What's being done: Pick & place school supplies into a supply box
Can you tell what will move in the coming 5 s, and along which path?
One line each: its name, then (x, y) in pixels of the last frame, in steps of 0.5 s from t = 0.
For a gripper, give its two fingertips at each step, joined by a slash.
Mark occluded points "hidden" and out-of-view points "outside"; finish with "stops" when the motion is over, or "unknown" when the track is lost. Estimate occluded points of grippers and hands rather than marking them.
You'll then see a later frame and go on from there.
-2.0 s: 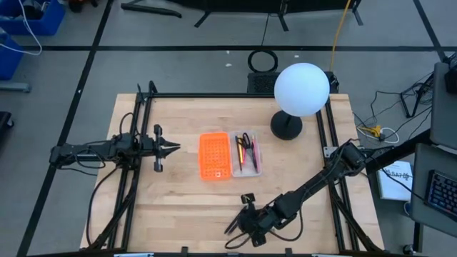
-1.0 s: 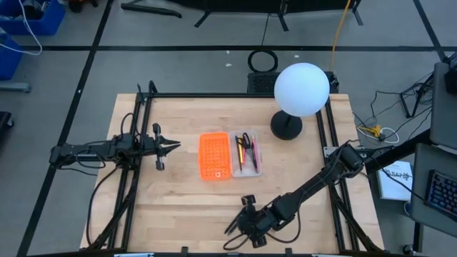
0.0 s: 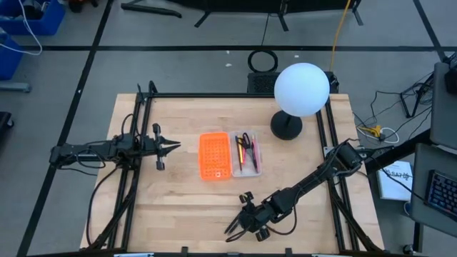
black pen: (239, 221) (238, 221) (243, 219) (248, 217) (256, 208) (252, 179) (250, 158) stops
robot's right gripper: (243, 224)/(241, 218) (242, 225)/(240, 221) (260, 214)/(259, 212) (258, 213)/(257, 212) (257, 210)/(256, 209) (250, 171)/(250, 170) (253, 143)/(252, 142) (242, 146)/(241, 146) (241, 146)/(240, 146) (242, 149)/(241, 149) (242, 151)/(239, 151)

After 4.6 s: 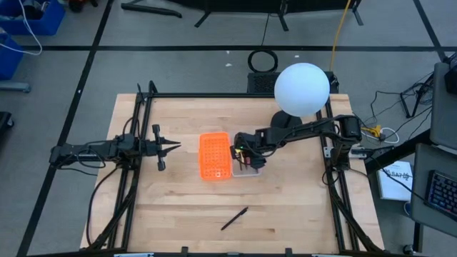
robot's left gripper: (181, 143)/(181, 146) (181, 143)/(181, 146) (180, 140)/(180, 142) (180, 137)/(180, 139) (181, 138)/(181, 140) (184, 143)/(184, 145) (206, 162)/(207, 164) (230, 201)/(231, 203) (236, 222)/(237, 224) (240, 221)/(241, 223) (237, 215)/(241, 226)
robot's right gripper: (242, 151)/(242, 151) (242, 150)/(237, 151) (238, 148)/(236, 143) (259, 157)/(259, 157) (279, 158)/(279, 158) (281, 153)/(281, 153) (283, 152)/(283, 152) (290, 162)/(290, 162) stops

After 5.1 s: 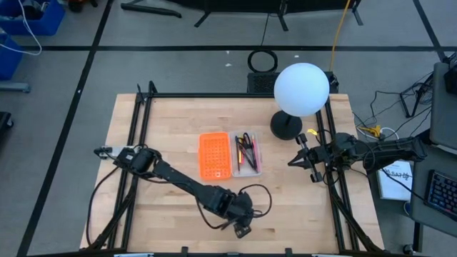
black pen: (234, 218) (234, 218) (234, 218) (234, 218) (234, 218) (235, 218) (235, 218) (236, 218) (241, 214) (260, 197) (272, 193)
robot's left gripper: (239, 212)/(244, 224) (253, 211)/(260, 224) (227, 215)/(236, 227) (228, 212)/(237, 224) (229, 205)/(235, 219) (221, 213)/(227, 227) (221, 210)/(227, 223) (224, 202)/(228, 212) (228, 208)/(228, 209) (243, 203)/(243, 203) (247, 196)/(247, 196)

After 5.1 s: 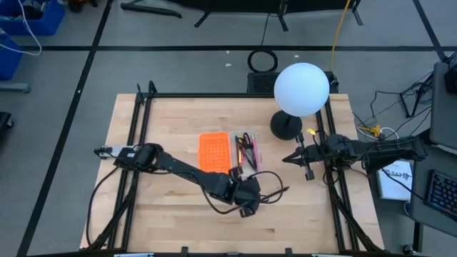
robot's left gripper: (251, 191)/(251, 191) (231, 174)/(231, 175) (195, 157)/(195, 157) (190, 160)/(190, 160) (190, 152)/(190, 153) (190, 143)/(190, 144) stops
robot's right gripper: (283, 159)/(283, 159) (280, 164)/(280, 164) (280, 162)/(280, 162) (274, 161)/(274, 161) (278, 187)/(278, 187) (276, 198)/(274, 193) (272, 202)/(268, 195) (275, 197)/(273, 194) (274, 193)/(274, 192) (261, 183)/(260, 183) (253, 166)/(252, 166)

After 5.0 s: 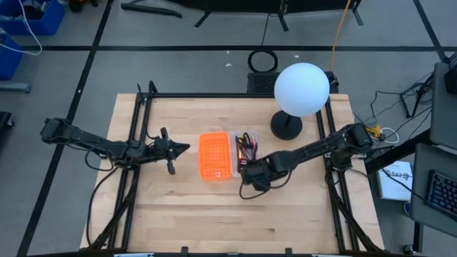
robot's left gripper: (190, 145)/(190, 146) (190, 145)/(190, 146) (190, 144)/(190, 146) (190, 143)/(190, 144) (190, 143)/(190, 145) (190, 148)/(190, 149) (187, 152)/(187, 152) (185, 154)/(185, 154) (185, 154)/(185, 154) (190, 157)/(190, 157) (184, 159)/(184, 159)
robot's right gripper: (253, 166)/(252, 166) (240, 160)/(239, 160) (243, 158)/(242, 158) (245, 157)/(241, 157) (245, 154)/(242, 148) (261, 166)/(261, 165) (281, 151)/(281, 151) (285, 147)/(285, 147) (291, 148)/(291, 148) (288, 150)/(288, 150) (288, 150)/(288, 150)

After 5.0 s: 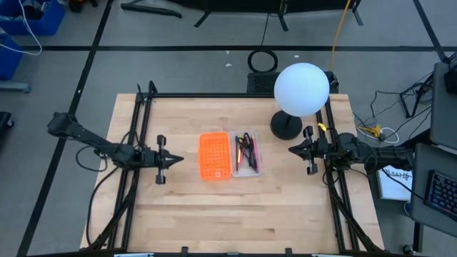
robot's left gripper: (184, 159)/(184, 159) (181, 154)/(181, 154) (182, 150)/(182, 150) (180, 153)/(180, 153) stops

